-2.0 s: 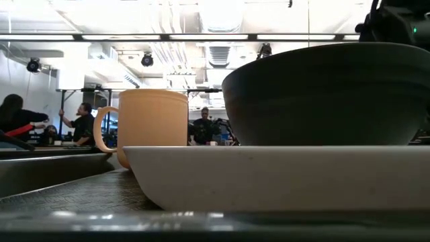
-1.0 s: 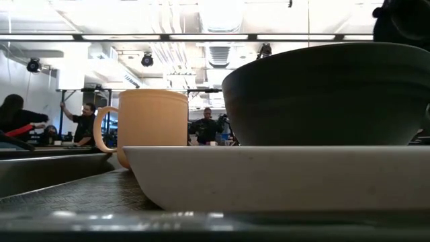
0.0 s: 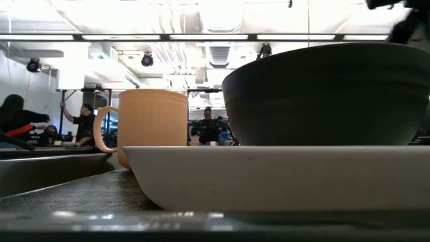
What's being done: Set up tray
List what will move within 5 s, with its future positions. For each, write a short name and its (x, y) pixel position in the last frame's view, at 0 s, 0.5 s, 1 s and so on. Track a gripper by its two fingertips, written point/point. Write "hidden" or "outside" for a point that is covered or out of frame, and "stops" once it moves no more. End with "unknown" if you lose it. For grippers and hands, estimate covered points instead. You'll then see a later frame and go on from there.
peach mug: (146, 129) (146, 129) (146, 129) (146, 129) (146, 129) (146, 129) (145, 129) (145, 129) (107, 129) (103, 128) (102, 128)
dark bowl: (329, 106) (329, 106) (329, 106) (329, 106) (329, 106) (329, 106) (328, 106) (327, 106) (257, 107) (240, 108) (228, 109)
white square plate: (322, 178) (322, 178) (322, 178) (322, 178) (322, 178) (322, 178) (321, 178) (319, 179) (246, 178) (227, 176) (216, 176)
black tray: (269, 200) (269, 200) (269, 200) (269, 200) (269, 200) (269, 200) (268, 201) (267, 201) (221, 201) (215, 200) (214, 200)
robot's right gripper: outside outside outside (400, 103)/(400, 103) (387, 128)/(384, 128) (386, 95)/(372, 100) outside outside outside (429, 157)/(400, 167) outside/(428, 143)

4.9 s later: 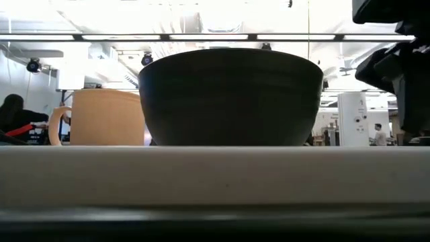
peach mug: (103, 128) (98, 128) (93, 128) stops
dark bowl: (231, 109) (217, 110) (206, 110) stops
white square plate: (218, 176) (207, 176) (198, 176) stops
grey-handled spoon: hidden hidden hidden hidden hidden hidden hidden hidden (321, 127) (373, 89) (401, 138)
robot's right gripper: outside/(414, 131) outside outside (416, 123)/(387, 125) (303, 119)/(309, 120) (298, 138)/(312, 140) (301, 158)/(314, 159) (309, 163)/(313, 163) (299, 125)/(300, 126) (351, 92)/(352, 93) (401, 143)/(405, 146)

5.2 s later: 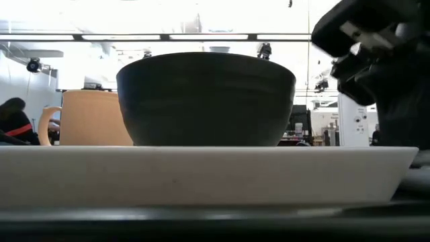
robot's right gripper: (399, 164)/(404, 167) (402, 166)/(406, 168) (408, 167)/(412, 169) (399, 148)/(417, 158) (365, 116)/(382, 128) (387, 110)/(397, 110) (395, 140)/(405, 139) (419, 161)/outside (418, 166)/(424, 164) (386, 168)/(391, 168) (383, 168)/(385, 168)

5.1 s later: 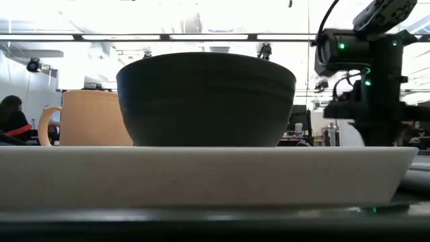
pale-handled knife: hidden (370, 108) (404, 141) (410, 149) (416, 157) (418, 160) stops
robot's left gripper: outside outside outside outside outside outside outside outside (152, 6)/outside (152, 7)/outside (155, 13)/outside
robot's right gripper: (375, 163)/(376, 163) (374, 110)/(376, 110) outside outside outside (425, 115)/outside (400, 149)/(412, 149) (386, 146)/(395, 145) (403, 159)/(411, 156) (394, 162)/(398, 160) (333, 158)/(336, 158)

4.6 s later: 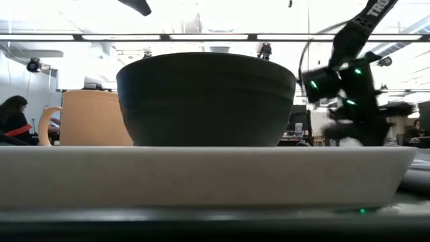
teal-handled fork: hidden hidden hidden hidden (391, 119) (416, 136) (420, 143) (423, 149) (423, 154) stops
robot's left gripper: (153, 9)/outside (156, 12)/outside (157, 11)/outside (157, 12)/outside (158, 12)/outside (156, 13)/outside (152, 15)/outside (152, 15)/outside (152, 15)/outside (143, 7)/outside outside
robot's right gripper: (377, 162)/(380, 161) (337, 161)/(341, 161) (338, 167)/(343, 167) (341, 144)/(345, 145) (400, 111)/(407, 114) outside outside outside outside (368, 22)/(376, 35) outside

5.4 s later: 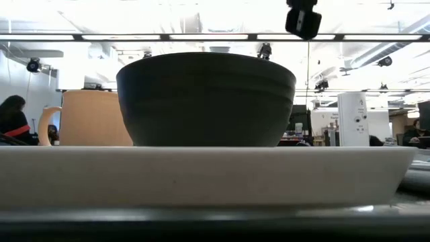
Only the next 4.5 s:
robot's left gripper: outside outside outside outside outside (101, 27)/(87, 7) (103, 30)/(89, 9) (108, 44)/(95, 25) (108, 52)/(96, 33) (105, 50)/(92, 31)
robot's right gripper: outside (288, 8)/(286, 20) (284, 33)/(284, 41) (276, 28)/(275, 35) (283, 21)/(281, 28) (295, 32)/(294, 38) (307, 51)/(305, 57) (314, 75)/(313, 81) (318, 74)/(316, 79) (350, 20)/(344, 27)

